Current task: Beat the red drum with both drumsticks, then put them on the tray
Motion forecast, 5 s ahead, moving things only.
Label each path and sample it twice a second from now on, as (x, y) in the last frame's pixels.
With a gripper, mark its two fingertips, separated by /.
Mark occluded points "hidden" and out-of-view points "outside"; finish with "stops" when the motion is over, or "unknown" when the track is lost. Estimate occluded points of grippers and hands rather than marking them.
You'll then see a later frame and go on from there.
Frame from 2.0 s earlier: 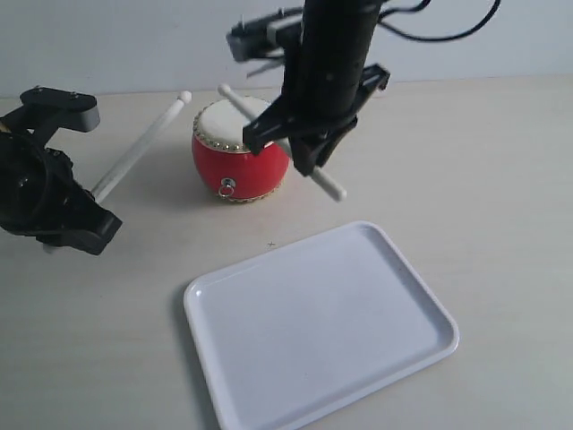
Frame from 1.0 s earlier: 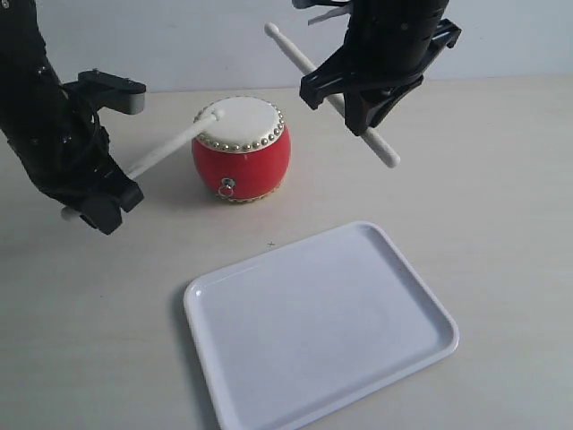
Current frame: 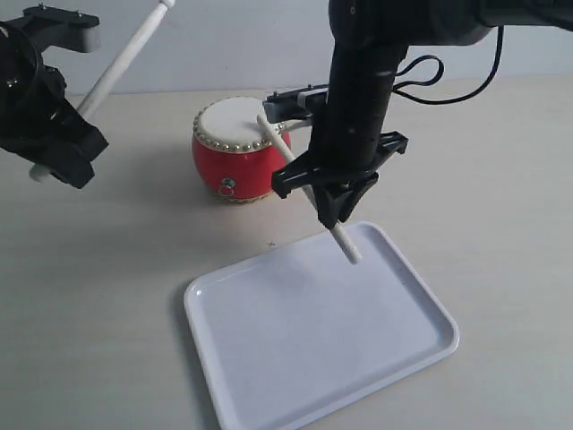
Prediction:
white wooden drumstick: (102, 88) (109, 92) (126, 106) (150, 126) (173, 147) (166, 144) (139, 127) (113, 115) (105, 111) (117, 108) (117, 108)
white wooden drumstick: (309, 190) (303, 189) (304, 162) (308, 118) (312, 73) (313, 58) (312, 62) (328, 119) (370, 238) (388, 303) (366, 311)
robot's left gripper: (74, 177)/(85, 183) (119, 270)/(128, 275) (109, 217)/(119, 222) (122, 222)/(132, 226) (132, 225)/(142, 229) (153, 256)/(163, 259) (135, 273)/(145, 277) (100, 194)/(111, 196) (129, 228)/(139, 230) (143, 217)/(153, 219) (143, 218)/(153, 219)
robot's right gripper: (327, 222)/(338, 217) (335, 116)/(348, 111) (323, 159)/(334, 154) (323, 178)/(334, 174) (314, 132)/(325, 128) (330, 77)/(342, 72) (330, 76)/(343, 72) (311, 170)/(325, 171) (333, 253)/(342, 266) (336, 343)/(343, 358) (317, 335)/(323, 350)

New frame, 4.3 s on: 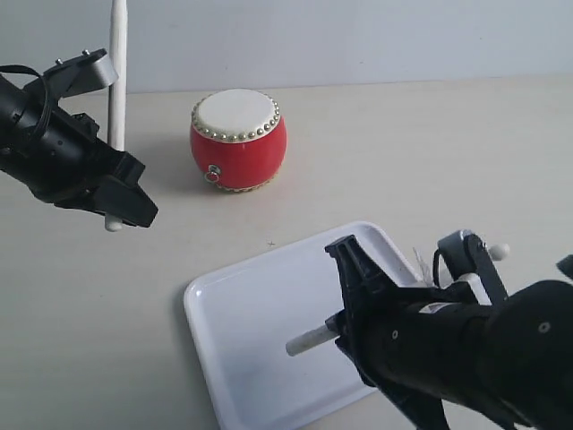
white wooden drumstick: (116, 108) (117, 108) (118, 108) (118, 108) (118, 108) (118, 108) (134, 137) (152, 171) (173, 204) (223, 242) (269, 249)
white wooden drumstick: (395, 300) (373, 308) (351, 316) (334, 327) (331, 344) (331, 345) (331, 348) (331, 351) stops
robot's left gripper: (142, 218)/(152, 219) (143, 218)/(153, 220) (143, 217)/(153, 219) (143, 218)/(153, 220) (143, 219)/(153, 221) (143, 219)/(153, 221) (143, 219)/(153, 221) (152, 254)/(160, 262) (118, 292)/(126, 302) (148, 300)/(152, 313) (211, 303)/(216, 315)
robot's right gripper: (333, 322)/(340, 337) (341, 353)/(347, 368) (283, 327)/(290, 342) (282, 345)/(288, 359) (282, 360)/(288, 375) (282, 358)/(288, 376) (275, 341)/(286, 376) (257, 253)/(278, 273) outside outside outside

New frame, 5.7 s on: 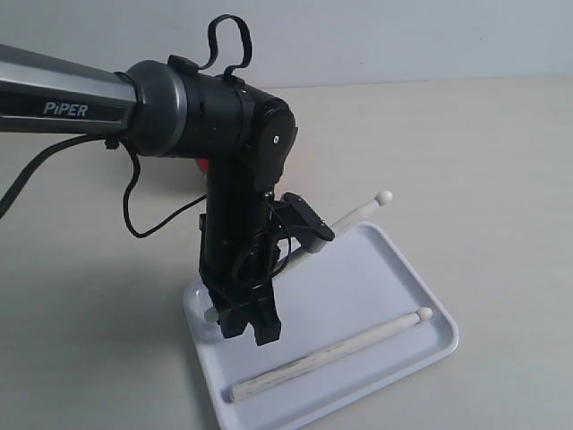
white wooden drumstick: (296, 256) (297, 271) (298, 285) (298, 300) (296, 294) stops
robot's left gripper: (229, 320)/(234, 331) (227, 325)/(232, 336) (221, 332)/(226, 343) (219, 328)/(228, 347) (221, 253)/(222, 254) (33, 185)/(33, 186) outside outside outside outside outside
robot's right gripper: outside outside outside outside (527, 112)/(527, 112) (353, 134)/(353, 134) (344, 145)/(345, 145) stops

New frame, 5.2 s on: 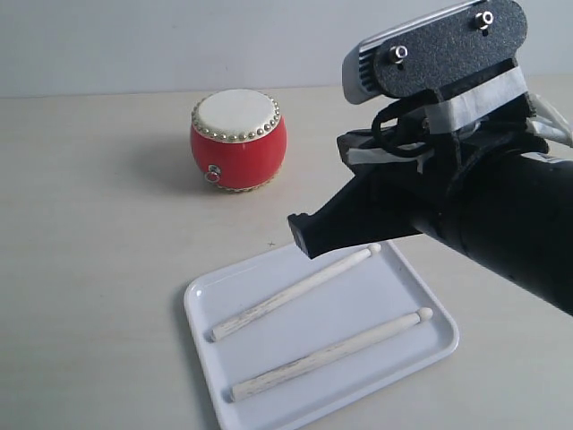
robot's right gripper: (344, 146)/(344, 146) (394, 103)/(394, 103) outside outside outside outside outside outside outside stops

